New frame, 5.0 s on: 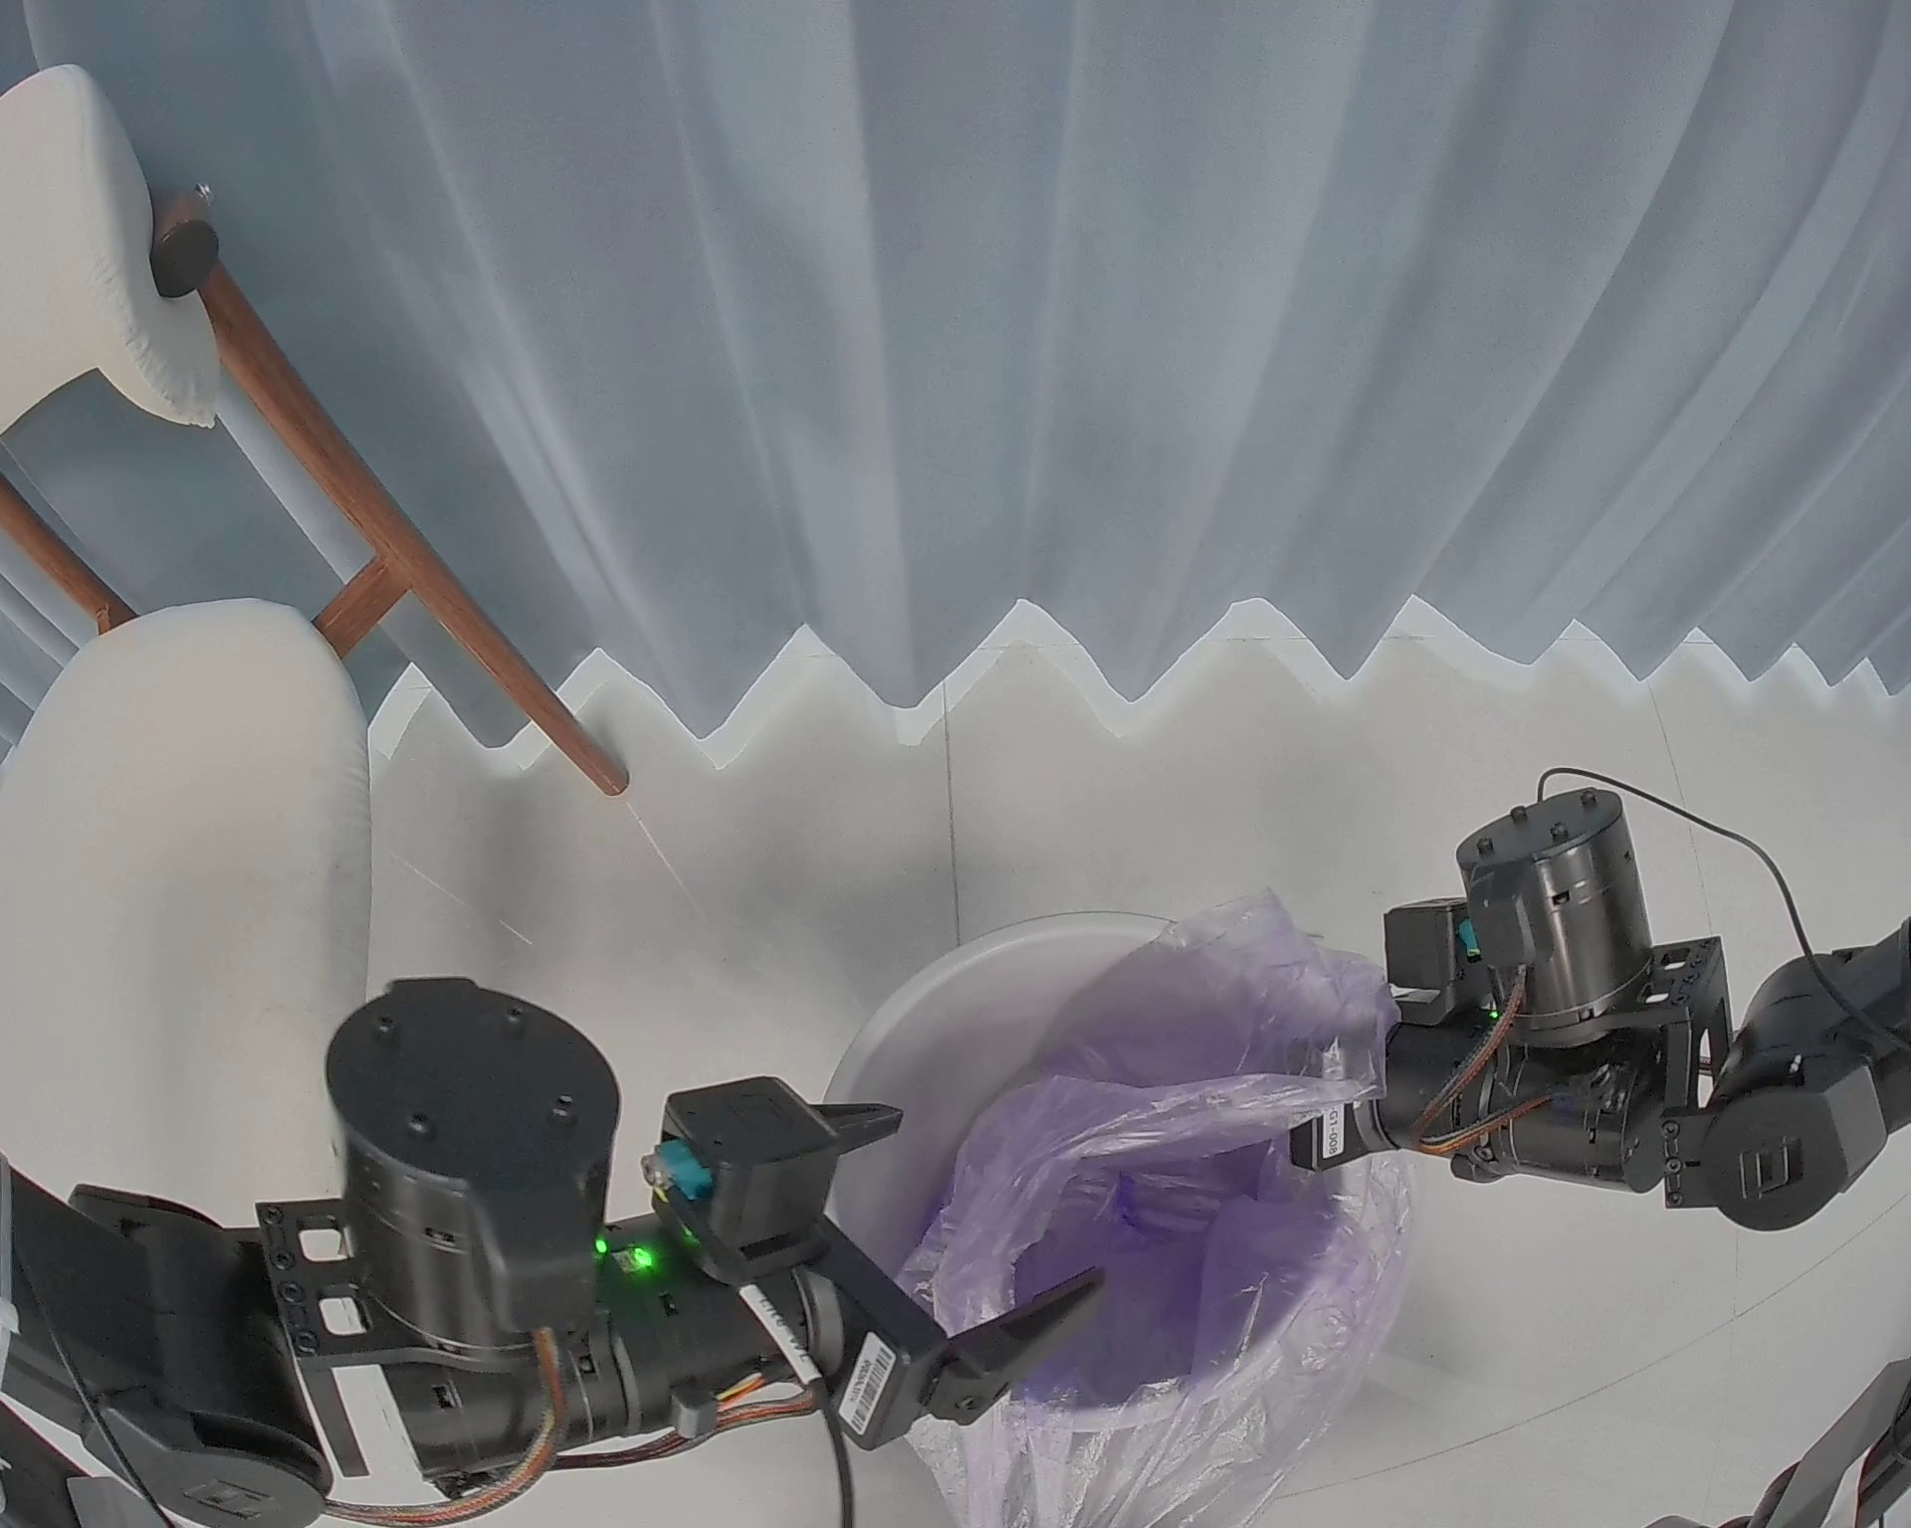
purple plastic bag: (1158, 1230) (1135, 1230) (1111, 1283) (1106, 1256) (1101, 1218) (1093, 1206) (1091, 1226) (1102, 1248) (1125, 1295) (1138, 1327) (1153, 1337)
gray round trash bin: (1099, 1173) (1102, 1179) (1081, 1301) (1092, 1265) (1101, 1195) (1101, 1172) (1098, 1209) (1119, 1231) (1162, 1270) (1186, 1305) (1188, 1319)
robot's left gripper: (900, 1124)/(1089, 1281) (896, 1126)/(906, 1132) (831, 1053)/(840, 1059) (798, 1110)/(807, 1115) (753, 1173)/(762, 1179) (743, 1198)/(751, 1203) (688, 1124)/(768, 1176) (643, 1241)/(781, 1399) (641, 1064)/(791, 1238) (726, 1082)/(846, 1302) (952, 1102)/(1055, 1329)
robot's right gripper: (1265, 1061)/(1286, 1055) (1273, 1063)/(1294, 1057) (1256, 1149)/(1275, 1136) (1268, 1105)/(1287, 1091) (1303, 1013)/(1322, 1004) (1313, 973)/(1330, 969) (1310, 1023)/(1327, 1017) (1315, 1043)/(1333, 1037) (1320, 1130)/(1338, 1117) (1313, 1165)/(1330, 1152) (1308, 1186)/(1326, 1171)

